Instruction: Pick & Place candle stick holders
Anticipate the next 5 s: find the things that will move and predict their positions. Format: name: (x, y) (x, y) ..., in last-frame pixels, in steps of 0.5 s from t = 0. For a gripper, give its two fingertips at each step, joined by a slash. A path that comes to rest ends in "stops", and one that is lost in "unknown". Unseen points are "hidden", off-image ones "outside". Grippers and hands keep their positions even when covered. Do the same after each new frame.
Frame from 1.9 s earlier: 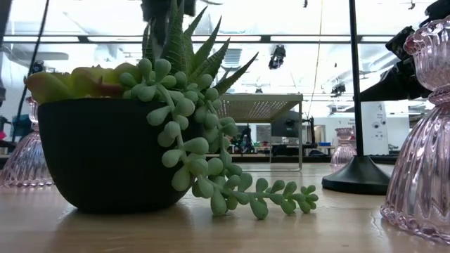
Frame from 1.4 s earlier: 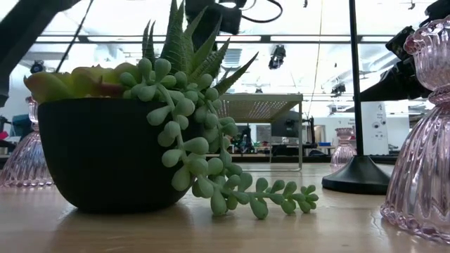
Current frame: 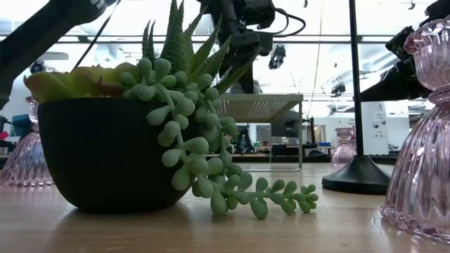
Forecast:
robot's left gripper: (246, 89)/(252, 82) (244, 87)/(251, 80) (241, 78)/(247, 70) (252, 44)/(260, 35) (258, 63)/(270, 60) (254, 78)/(266, 78) (250, 83)/(261, 84) (248, 84)/(259, 85) (260, 61)/(269, 57) (261, 75)/(270, 71) (259, 78)/(268, 74)

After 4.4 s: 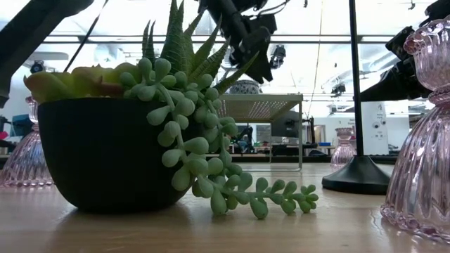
robot's left gripper: (262, 71)/(271, 67) (260, 77)/(269, 73) (257, 79)/(266, 75) (250, 18)/(259, 6) (175, 11)/outside (123, 42)/(130, 35) (94, 45)/(84, 20) (126, 76)/(133, 70) (133, 90)/(148, 89) (130, 91)/(143, 89) (126, 89)/(138, 86)

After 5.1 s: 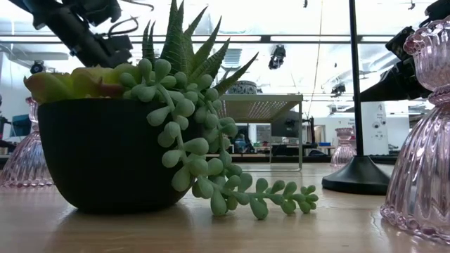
robot's left gripper: (128, 91)/(140, 88) (132, 102)/(150, 101) (137, 106)/(156, 107) (140, 112)/(159, 112) (140, 111)/(157, 111) (146, 111)/(152, 111) (155, 110)/(155, 110) (159, 71)/(159, 71) (180, 31)/(180, 30) (204, 48)/(204, 48) (216, 52)/(217, 52)

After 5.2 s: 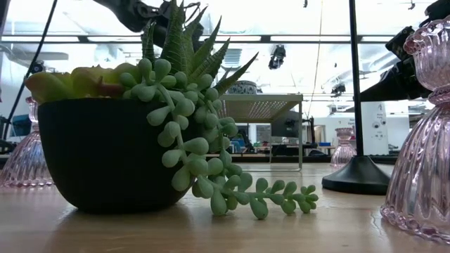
robot's left gripper: (218, 55)/(218, 55) (222, 62)/(222, 61) (222, 62)/(223, 61) (219, 65)/(222, 62) (186, 62)/(188, 58) (129, 3)/outside outside outside outside outside outside

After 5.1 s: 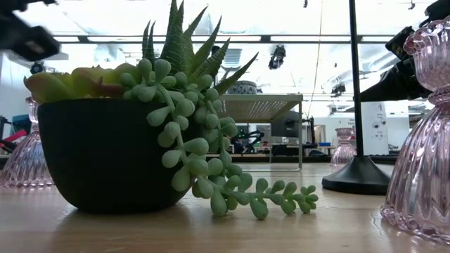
tall black candlestick holder: (359, 112) (359, 112) (359, 112) (359, 112) (359, 112) (359, 112) (359, 112) (359, 112) (359, 112) (357, 112) (315, 71)
robot's left gripper: outside (114, 26)/(109, 17) (118, 18)/(114, 10) stops
robot's right gripper: (353, 100)/(353, 100) (353, 100)/(353, 100) (353, 100)/(353, 100) (352, 98)/(352, 98) outside outside (384, 42)/(377, 49) (381, 46)/(358, 63) (376, 20)/(348, 40) (350, 27)/(333, 41) outside

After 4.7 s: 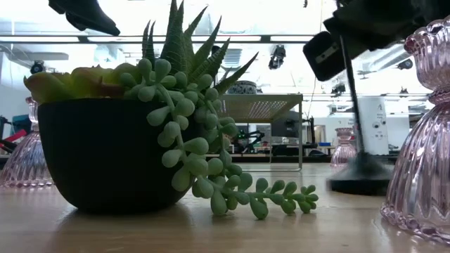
tall black candlestick holder: (355, 111) (288, 44) (189, 4) (167, 11) (157, 13) (156, 11) (162, 14) (172, 24) hidden (208, 47) (210, 56)
robot's left gripper: (118, 21)/(114, 13) (118, 22)/(115, 14) (118, 22)/(115, 14) outside outside outside outside outside (203, 12)/(203, 11) (215, 38)/(215, 38) (216, 48)/(217, 48)
robot's right gripper: (332, 23)/(329, 26) outside outside outside outside outside outside outside outside outside outside/(304, 1)

